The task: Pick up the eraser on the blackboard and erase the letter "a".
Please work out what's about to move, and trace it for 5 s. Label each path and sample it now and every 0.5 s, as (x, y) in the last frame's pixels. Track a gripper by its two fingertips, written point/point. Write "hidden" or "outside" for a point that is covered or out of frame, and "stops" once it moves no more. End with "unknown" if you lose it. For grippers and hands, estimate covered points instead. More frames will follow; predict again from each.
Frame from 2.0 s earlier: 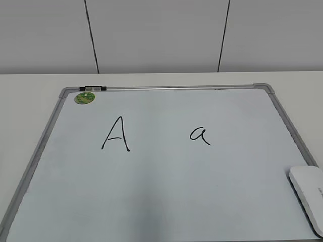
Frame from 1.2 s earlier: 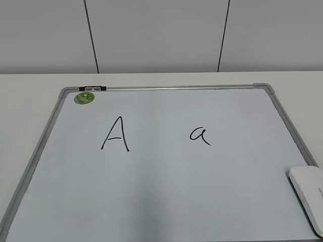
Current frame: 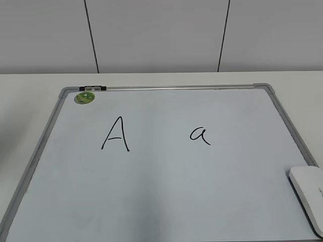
robot's left gripper: outside (9, 113)/(23, 113) (26, 130)/(38, 130) (44, 118)/(55, 118) (55, 129)/(65, 129) (56, 136)/(67, 136) (60, 136)/(62, 136) stops
robot's right gripper: outside outside outside outside outside outside outside outside outside outside (314, 200)/outside

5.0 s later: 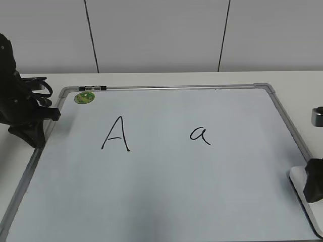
white whiteboard eraser: (317, 200) (317, 200) (308, 186) (300, 172) (291, 159) (245, 138) (232, 127) (197, 136) (174, 136) (199, 99) (271, 111)
robot's right gripper: (312, 199)/outside (300, 199)/outside (302, 200)/outside (299, 196)/outside (276, 160)/(303, 159) (229, 137)/(251, 135) (213, 127)/(233, 125) (177, 140)/(196, 134) (149, 142)/(169, 137) (178, 86)/(199, 80) (253, 109)/(279, 105)

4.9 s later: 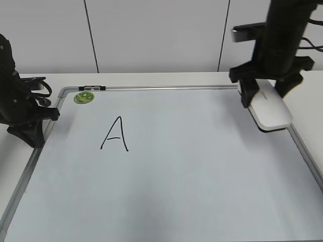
white whiteboard eraser: (265, 104) (297, 146) (290, 152) (287, 143) (285, 138) stops
robot's left gripper: (59, 136)/(61, 136) (59, 136)/(62, 136) (59, 136)/(62, 136) (59, 136)/(62, 136) (59, 136)/(62, 136) (59, 136)/(62, 136) (59, 136)/(62, 136) (59, 136)/(62, 136) (59, 136)/(62, 136) (56, 135)/(63, 134) (22, 105)/(52, 107)
robot's right gripper: (243, 103)/(268, 98) (281, 146)/(308, 143) (273, 152)/(297, 152) (270, 142)/(293, 141) (269, 139)/(292, 138) (267, 133)/(290, 131) (266, 136)/(289, 135) (266, 140)/(293, 139) (268, 117)/(298, 116) (273, 91)/(302, 91) (277, 72)/(307, 73)

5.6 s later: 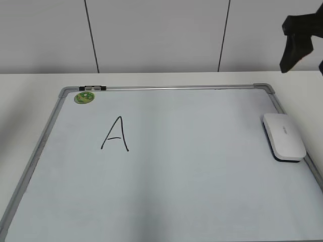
robot's right gripper: (284, 69)/(318, 71) outside outside stops

